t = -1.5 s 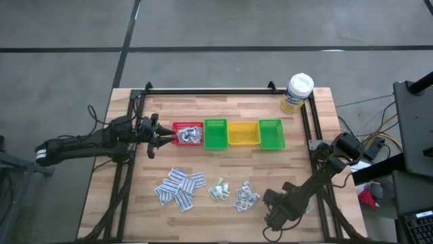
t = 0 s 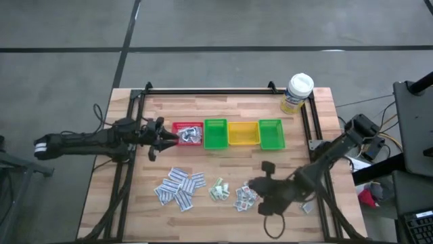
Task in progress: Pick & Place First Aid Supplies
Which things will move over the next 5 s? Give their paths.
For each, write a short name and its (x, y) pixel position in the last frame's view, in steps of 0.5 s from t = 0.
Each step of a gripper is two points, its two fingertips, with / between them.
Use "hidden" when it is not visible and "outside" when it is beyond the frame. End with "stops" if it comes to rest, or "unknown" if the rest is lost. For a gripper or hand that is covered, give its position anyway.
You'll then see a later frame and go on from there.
small blue-white packet: (246, 184) (237, 171) (228, 159) (219, 146) (220, 143) (220, 141) (217, 139) (213, 137) (210, 135) (200, 133) (190, 132)
robot's left gripper: (180, 138)/(179, 143) (184, 143)/(183, 148) (194, 149)/(192, 155) (214, 148)/(213, 154) (218, 141)/(219, 146) (217, 135)/(218, 140) (215, 136)/(217, 140) (217, 138)/(217, 138) (215, 136)/(215, 136) (199, 131)/(199, 131) (185, 132)/(185, 132)
robot's right gripper: (249, 186)/(249, 186) (225, 180)/(225, 180) (219, 174)/(219, 174) (218, 150)/(218, 150) (220, 145)/(220, 145) (218, 144)/(218, 144) (216, 144)/(216, 144) (216, 145)/(216, 145) (217, 153)/(217, 153) (229, 163)/(229, 162) (237, 173)/(237, 172)

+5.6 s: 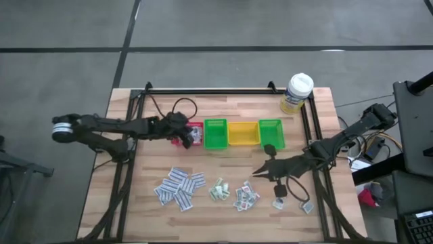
robot's left gripper: (193, 129)/(193, 129) (198, 129)/(198, 129) (196, 130)/(196, 130) (191, 125)/(195, 130) (190, 130)/(192, 137) (184, 134)/(185, 142) (180, 134)/(182, 141) stops
robot's right gripper: (253, 176)/(253, 175) (254, 178)/(254, 177) (254, 179)/(254, 178) (254, 179)/(254, 178) (267, 186)/(267, 185) (281, 195)/(281, 194) (280, 201)/(281, 200) (285, 202)/(285, 201) (283, 203)/(285, 198) stops

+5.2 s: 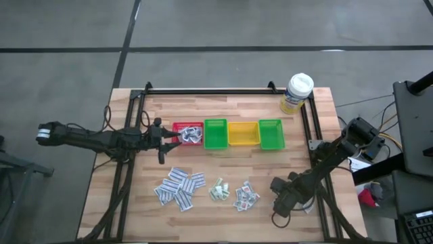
small blue-white packet: (277, 203) (279, 201) (258, 178) (245, 160) (237, 154) (231, 154) (229, 152) stops
robot's left gripper: (180, 134)/(182, 142) (181, 135)/(182, 143) (187, 141)/(187, 148) (202, 144)/(201, 152) (220, 147)/(220, 156) (228, 148)/(229, 157) (228, 147)/(229, 154) (229, 153)/(229, 153) (230, 154)/(230, 155) (225, 152)/(226, 155) (223, 152)/(223, 156)
robot's right gripper: (283, 200)/(284, 198) (283, 195)/(283, 195) (259, 174)/(259, 174) (245, 155)/(245, 155) (239, 151)/(239, 151) (234, 152)/(234, 152) (231, 152)/(231, 152) stops

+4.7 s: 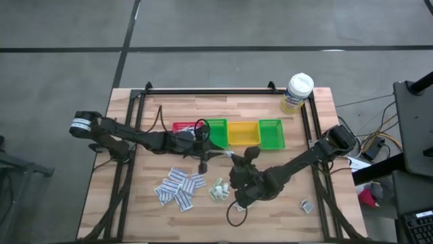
small blue-white packet: (229, 153) (227, 153) (226, 154) (225, 155) (225, 156) (223, 157) (222, 158) (218, 152) (208, 139) (197, 133) (195, 132)
robot's left gripper: (223, 150)/(223, 153) (223, 153)/(223, 157) (223, 153)/(223, 157) (222, 151)/(222, 155) (221, 154)/(221, 159) (221, 155)/(221, 159) (221, 156)/(221, 159) (219, 157)/(219, 157) (206, 135)/(206, 135) (192, 131)/(192, 131) (189, 133)/(189, 133)
robot's right gripper: (232, 154)/(232, 154) (229, 153)/(229, 153) (228, 154)/(228, 154) (228, 155)/(228, 155) (228, 156)/(228, 156) (225, 157)/(225, 157) (224, 157)/(224, 157) (228, 159)/(228, 159) (254, 157)/(255, 155) (259, 165)/(259, 163) (259, 165)/(260, 163)

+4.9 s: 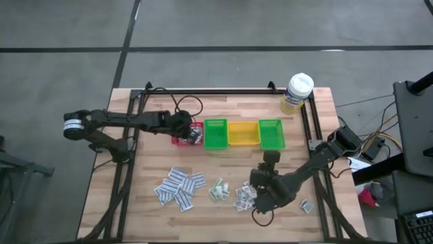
robot's left gripper: (190, 132)/(190, 132) (186, 133)/(188, 135) (179, 127)/(184, 131) (184, 121)/(188, 127) stops
robot's right gripper: (259, 165)/(260, 163) (260, 166)/(260, 164) (262, 167)/(262, 165) (285, 187)/(286, 185) (302, 207)/(301, 205) (312, 210)/(312, 208) (307, 207)/(306, 205) stops

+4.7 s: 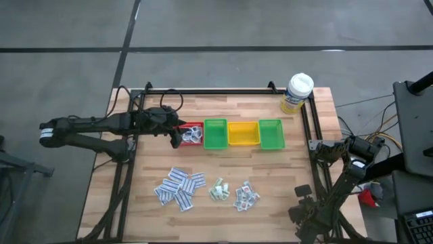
small blue-white packet: hidden hidden hidden hidden hidden hidden (221, 139) (214, 131) (214, 128) stops
robot's left gripper: (186, 123)/(189, 129) (186, 123)/(189, 129) (186, 123)/(189, 129) (186, 123)/(189, 129) (190, 128)/(192, 134) (196, 135)/(197, 141) (197, 141)/(197, 147) (203, 138)/(204, 145) (208, 134)/(210, 141) (211, 132)/(214, 139) (207, 126)/(211, 132)
robot's right gripper: (306, 208)/(305, 206) (306, 206)/(306, 206) (306, 208)/(306, 208) (288, 198)/(288, 198) (261, 176)/(261, 176) (235, 155)/(235, 155) (222, 138)/(222, 138) (216, 129)/(216, 129) (217, 125)/(217, 125) stops

